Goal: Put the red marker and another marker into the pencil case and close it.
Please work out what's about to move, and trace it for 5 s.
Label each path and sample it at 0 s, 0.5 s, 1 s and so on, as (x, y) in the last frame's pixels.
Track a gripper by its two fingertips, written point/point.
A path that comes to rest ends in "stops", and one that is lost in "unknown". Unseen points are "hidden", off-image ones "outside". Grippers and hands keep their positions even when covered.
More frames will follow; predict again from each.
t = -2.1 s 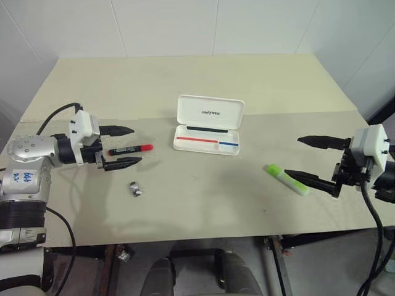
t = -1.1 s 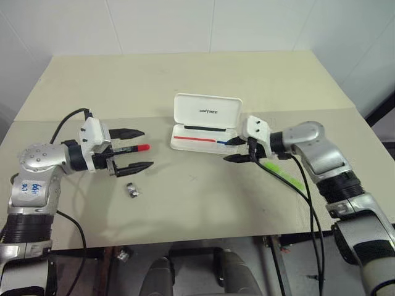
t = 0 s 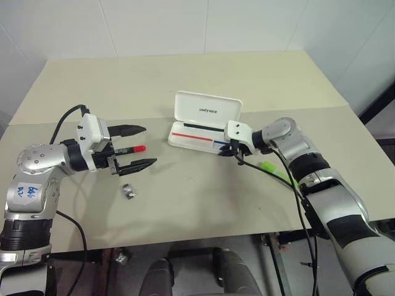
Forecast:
white pencil case: (205, 123) (199, 154) (200, 160) stops
red-capped black marker: (125, 150) (125, 150) (125, 150) (125, 150) (125, 150) (125, 150) (125, 150) (127, 148) (128, 146) (134, 153) (158, 163)
left gripper: (146, 129)/(157, 160) (144, 147)/(149, 176) (146, 149)/(151, 179) (144, 150)/(150, 180) (134, 148)/(141, 177) (113, 143)/(122, 170) (111, 136)/(120, 158) (113, 142)/(119, 156) (116, 148)/(119, 154) (121, 153)/(122, 159) (144, 162)/(144, 170)
right gripper: (219, 149)/(218, 154) (225, 179)/(224, 184) (219, 185)/(220, 195) (214, 177)/(217, 194) (213, 156)/(217, 184) (217, 128)/(217, 164) (222, 127)/(218, 162) (226, 126)/(220, 162) (230, 127)/(223, 161) (234, 130)/(226, 163) (238, 137)/(230, 169)

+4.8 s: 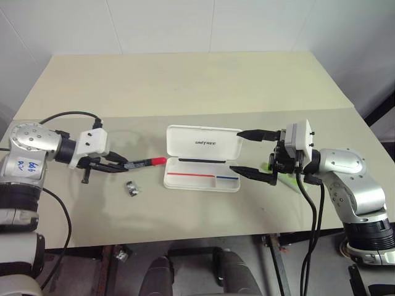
red-capped black marker: (141, 163) (183, 163) (200, 163) (202, 170) (200, 163) stops
green highlighter: (285, 178) (285, 178) (285, 178) (285, 178) (285, 178) (284, 176) (283, 175) (279, 174) (263, 163) (221, 168) (186, 179)
left gripper: (128, 162)/(128, 170) (167, 162)/(167, 171) (185, 159)/(186, 168) (189, 164)/(191, 171) (199, 151)/(196, 172) (184, 141)/(180, 168) (169, 131)/(165, 163) (165, 136)/(160, 169) (162, 143)/(159, 177) (153, 152)/(151, 183) (145, 158)/(144, 187)
right gripper: (236, 134)/(229, 167) (240, 141)/(232, 171) (249, 147)/(238, 177) (252, 146)/(239, 176) (252, 142)/(239, 173) (270, 156)/(259, 181) (288, 170)/(278, 190) (282, 169)/(276, 181) (265, 157)/(261, 168) (223, 162)/(220, 175) (187, 173)/(186, 186)

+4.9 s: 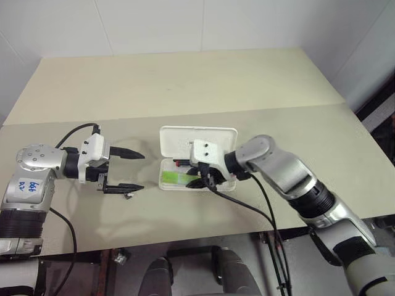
small grey wrapped eraser: (131, 190) (131, 190) (130, 190) (128, 191) (126, 192) (125, 192) (124, 193) (120, 195) (115, 197) (115, 197) (118, 193)
left gripper: (146, 157)/(144, 187) (143, 159)/(143, 189) (135, 163)/(138, 192) (120, 173)/(128, 199) (105, 183)/(118, 206) (102, 185)/(116, 206) (104, 182)/(120, 201) (114, 186)/(131, 199) (123, 190)/(143, 197) (114, 192)/(127, 199) (117, 191)/(125, 198)
right gripper: (186, 173)/(185, 186) (188, 173)/(187, 186) (188, 166)/(189, 187) (194, 159)/(195, 186) (201, 152)/(202, 185) (198, 151)/(198, 188) (193, 153)/(192, 191) stops

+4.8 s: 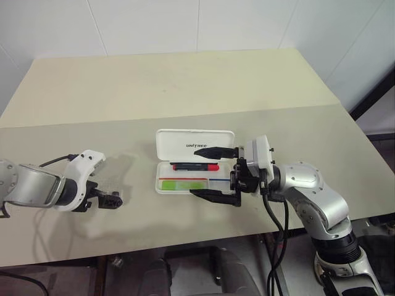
red-capped black marker: (200, 163) (200, 163) (200, 163) (200, 163) (200, 163) (200, 163) (200, 163) (200, 163) (201, 167) (202, 171) (202, 171)
small grey wrapped eraser: (115, 197) (123, 186) (130, 174) (144, 165) (188, 166) (213, 170) (223, 177) (228, 181) (227, 185) stops
left gripper: (114, 195)/(123, 202) (121, 185)/(128, 191) (129, 174)/(134, 181) (143, 166)/(146, 173) (186, 164)/(187, 173) (211, 166)/(211, 175) (222, 172)/(221, 181) (229, 174)/(226, 185) (233, 167)/(228, 188) (219, 154)/(215, 181) (173, 137)/(172, 160)
right gripper: (193, 153)/(189, 191) (198, 155)/(195, 193) (204, 156)/(202, 195) (215, 158)/(213, 197) (248, 162)/(242, 196) (262, 164)/(251, 195) (260, 165)/(248, 195) (259, 167)/(247, 197) (258, 164)/(246, 194) (258, 154)/(247, 185) (263, 144)/(254, 177)

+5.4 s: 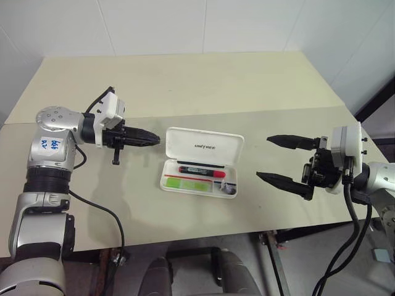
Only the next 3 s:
white pencil case: (202, 162) (202, 163) (202, 167) (200, 176) (198, 179) stops
left gripper: (160, 138)/(160, 142) (170, 128)/(170, 131) (183, 135)/(183, 138) (181, 152)/(181, 155) (186, 178)/(186, 180) (183, 166)/(184, 172) (155, 143)/(163, 167)
right gripper: (266, 139)/(256, 173) (262, 135)/(251, 169) (258, 138)/(247, 171) (258, 141)/(245, 173) (256, 143)/(244, 174) stops

